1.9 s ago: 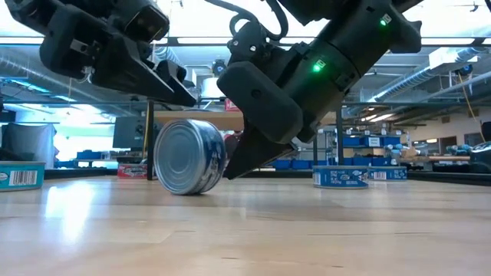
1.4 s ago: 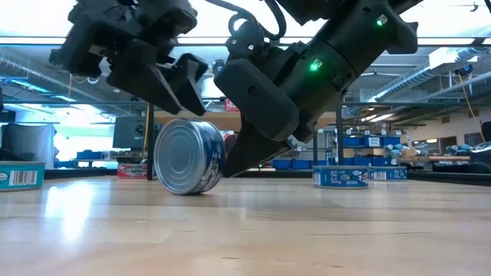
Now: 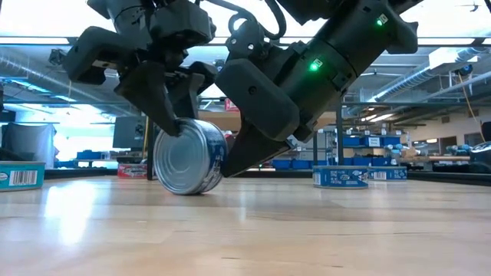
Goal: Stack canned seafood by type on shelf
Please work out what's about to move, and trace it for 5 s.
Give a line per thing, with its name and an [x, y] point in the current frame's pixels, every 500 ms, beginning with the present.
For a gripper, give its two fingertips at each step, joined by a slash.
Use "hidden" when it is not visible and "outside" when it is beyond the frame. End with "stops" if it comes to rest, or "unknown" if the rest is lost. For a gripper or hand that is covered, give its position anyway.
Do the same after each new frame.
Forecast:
blue tuna can: [190, 156] [189, 97] [187, 62] [196, 77] [197, 92] [197, 98] stops
robot's left gripper: [193, 134]/[175, 135] [187, 77]/[178, 85] [180, 38]/[180, 48] [194, 63]/[195, 71] [197, 82]/[197, 91] [195, 86]/[195, 95] [194, 87]/[193, 100] [196, 91]/[195, 103] [193, 92]/[192, 104] [193, 94]/[192, 106] [198, 87]/[198, 98]

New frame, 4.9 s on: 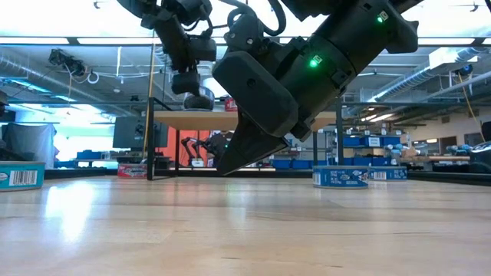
robot's left gripper: [198, 84]/[198, 96] [198, 88]/[197, 99] [200, 80]/[201, 91] [216, 63]/[216, 63] [233, 70]/[233, 70] [220, 79]/[220, 79] [200, 66]/[200, 66] [197, 69]/[197, 69] stops
robot's right gripper: [221, 171]/[222, 171] [221, 172]/[222, 171] [221, 172]/[222, 171] [222, 172]/[223, 171] [243, 157]/[243, 157] [262, 126]/[263, 125] [248, 118]/[249, 118] [237, 113]/[238, 113] [238, 118]/[239, 118] stops

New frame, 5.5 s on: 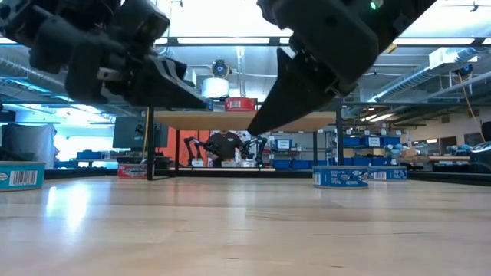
robot's left gripper: [204, 105]/[203, 105] [209, 115]/[209, 115] [210, 110]/[209, 110] [204, 119]/[203, 120] [198, 108]/[197, 108] [159, 111]/[158, 111] [40, 118]/[38, 118] outside [6, 105]/[5, 105] [49, 123]/[48, 123] [48, 106]/[47, 106]
robot's right gripper: [252, 134]/[253, 134] [258, 151]/[259, 151] [251, 145]/[252, 145] [257, 138]/[257, 138] [304, 65]/[304, 66] [319, 68]/[319, 69] [307, 98]/[307, 99] [292, 107]/[292, 107] [291, 113]/[292, 113] [288, 141]/[289, 142] [275, 143]/[276, 143]

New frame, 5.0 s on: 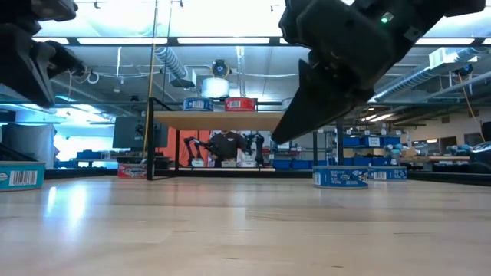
teal seafood can: [15, 176] [15, 176] [15, 176] [26, 179] [96, 180] [162, 181] [180, 182] [182, 182] [179, 175] [183, 156] [172, 155]
robot's left gripper: [48, 106]/[47, 106] [21, 130]/[20, 130] [14, 160]/[13, 160] [32, 164]/[32, 164] [110, 166]/[109, 166] [180, 165]/[180, 165] [201, 113]/[200, 113] [178, 151]/[177, 151] [191, 175]/[191, 175] [189, 187]/[189, 188] [187, 184]/[187, 184]
robot's right gripper: [275, 143]/[276, 143] [273, 141]/[274, 141] [295, 88]/[295, 89] [294, 89]/[294, 89] [294, 89]/[294, 89] [294, 89]/[294, 89] [253, 73]/[253, 75] [210, 163]/[211, 163] [198, 177]/[198, 177] [189, 123]/[189, 123] [194, 120]/[195, 120]

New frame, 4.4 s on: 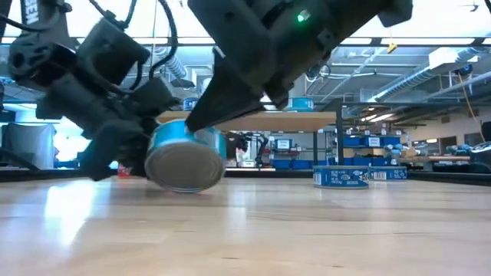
teal seafood can: [186, 156] [174, 155] [162, 155] [153, 155] [152, 155] [155, 155] [156, 154] [177, 132] [246, 70] [275, 89] [294, 101]
robot's left gripper: [193, 185]/[193, 185] [189, 183]/[189, 184] [177, 191]/[176, 191] [170, 165]/[169, 165] [157, 141]/[157, 141] [152, 140]/[152, 140] stops
robot's right gripper: [190, 131]/[191, 131] [194, 120]/[194, 120] [193, 121]/[194, 122] [199, 133]/[204, 133] [157, 87]/[176, 92] [155, 104]/[174, 111] [161, 136]/[174, 136] [173, 130]/[178, 128] [250, 55]/[253, 43] [284, 82]/[285, 71] [294, 102]/[295, 87]

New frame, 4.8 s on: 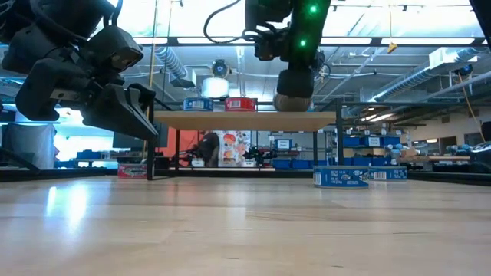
teal seafood can: [292, 100] [295, 102] [299, 105] [299, 106] [298, 106] [301, 106] [305, 106] stops
robot's left gripper: [154, 138]/[153, 138] [154, 138]/[154, 138] [150, 138]/[150, 138] [150, 138]/[150, 138] [149, 140]/[148, 140] [149, 141]/[148, 141] [149, 141]/[148, 141] [149, 141]/[148, 141] [149, 141]/[148, 141] [97, 143]/[96, 143] outside
robot's right gripper: [291, 97]/[292, 85] [304, 107]/[306, 92] [315, 103]/[319, 90] [307, 91]/[315, 85] [289, 99]/[290, 99] [299, 102]/[299, 102] [316, 103]/[316, 103] [310, 103]/[310, 103] [299, 89]/[299, 89] [250, 79]/[250, 79] [251, 76]/[252, 76]

